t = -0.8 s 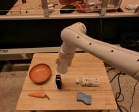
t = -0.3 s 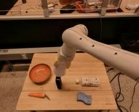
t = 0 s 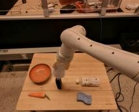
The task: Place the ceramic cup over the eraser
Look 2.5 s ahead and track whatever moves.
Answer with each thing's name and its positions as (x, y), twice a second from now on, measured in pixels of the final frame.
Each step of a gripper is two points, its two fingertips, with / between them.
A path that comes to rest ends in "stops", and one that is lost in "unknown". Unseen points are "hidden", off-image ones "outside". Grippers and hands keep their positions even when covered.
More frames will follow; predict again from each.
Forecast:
white ceramic cup: (59, 71) (59, 73) (58, 76) (58, 78) (58, 80) (58, 81)
robot's right gripper: (60, 70)/(59, 70) (59, 72)/(58, 72) (59, 75)/(56, 74) (57, 77)/(56, 77) (57, 79)/(56, 79) (57, 80)/(56, 80)

